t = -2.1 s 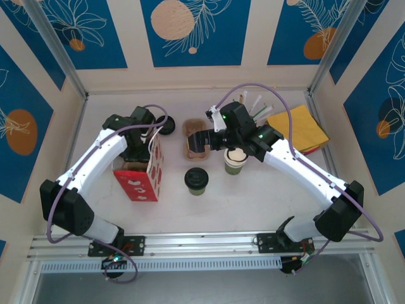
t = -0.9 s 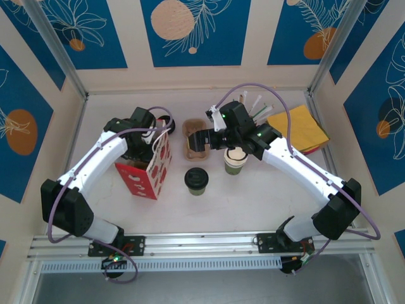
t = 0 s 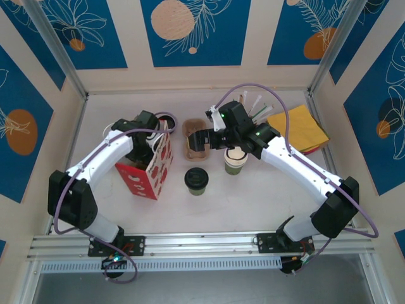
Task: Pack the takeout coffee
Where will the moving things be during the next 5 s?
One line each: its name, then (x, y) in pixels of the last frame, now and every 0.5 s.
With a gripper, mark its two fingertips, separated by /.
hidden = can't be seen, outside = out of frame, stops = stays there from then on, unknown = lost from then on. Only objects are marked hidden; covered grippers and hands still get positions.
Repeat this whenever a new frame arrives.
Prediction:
red patterned paper bag: (145, 161) (145, 161) (146, 160) (148, 159) (153, 157) stops
robot's left gripper: (147, 162)/(152, 163) (147, 165)/(152, 166) (147, 167)/(152, 169) (150, 166)/(155, 167) (155, 166)/(160, 168) (155, 166)/(160, 168) (155, 166)/(160, 168) (155, 168)/(159, 170) stops

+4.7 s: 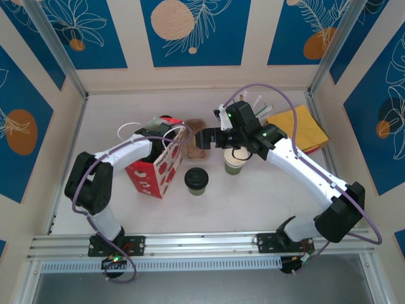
robot's left gripper: (155, 169)/(159, 171) (155, 169)/(159, 171) (155, 169)/(159, 171) (154, 169)/(159, 172) (153, 169)/(161, 172) (151, 169)/(161, 173) (148, 169)/(160, 173) (146, 167)/(159, 172) (146, 165)/(159, 170) (144, 157)/(158, 162) (141, 152)/(156, 156)

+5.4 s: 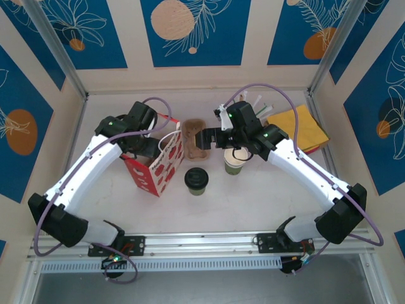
robot's left gripper: (138, 146)/(155, 150) (133, 140)/(152, 144) (129, 137)/(150, 140) (125, 130)/(152, 134) (129, 124)/(157, 128) (130, 115)/(157, 118) (156, 114)/(183, 121) (189, 134)/(217, 142) (194, 152)/(221, 158) (191, 138)/(219, 145) (202, 135)/(227, 152)
robot's right gripper: (198, 140)/(219, 138) (197, 138)/(218, 136) (198, 136)/(219, 133) (200, 134)/(221, 131) (202, 133)/(224, 131) (207, 139)/(230, 140) (217, 146)/(240, 147) (239, 158)/(261, 161) (247, 164)/(268, 167) stops

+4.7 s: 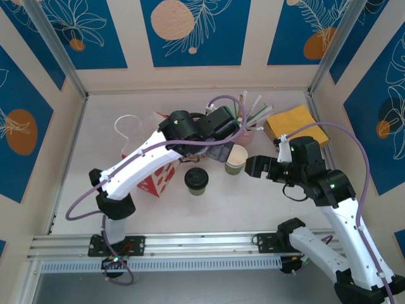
robot's left gripper: (195, 136)/(222, 148) (203, 142)/(225, 159) (191, 156)/(207, 173) (189, 162)/(202, 177) (191, 166)/(202, 179) (191, 169)/(202, 182) (191, 169)/(202, 182) (190, 168)/(202, 181) (191, 167)/(203, 181) (190, 170)/(201, 183) (190, 171)/(201, 184)
robot's right gripper: (247, 164)/(268, 168) (249, 165)/(270, 169) (249, 165)/(270, 169) (247, 165)/(267, 169) (247, 163)/(267, 168) (246, 162)/(267, 167) (242, 163)/(261, 168) stops

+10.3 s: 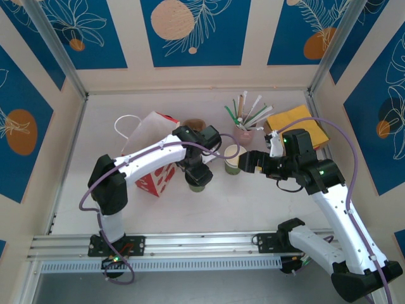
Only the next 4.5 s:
green cup with black lid: (197, 179) (197, 179) (197, 179) (197, 178) (197, 175) (200, 168) (204, 159) (208, 149) (206, 137) (198, 127)
robot's left gripper: (190, 169)/(202, 181) (190, 169)/(201, 181) (191, 169)/(201, 180) (190, 170)/(200, 180) (191, 167)/(202, 176) (195, 160)/(207, 169) (199, 155)/(212, 164) (198, 140)/(212, 149) (195, 130)/(209, 138) (188, 122)/(202, 128)

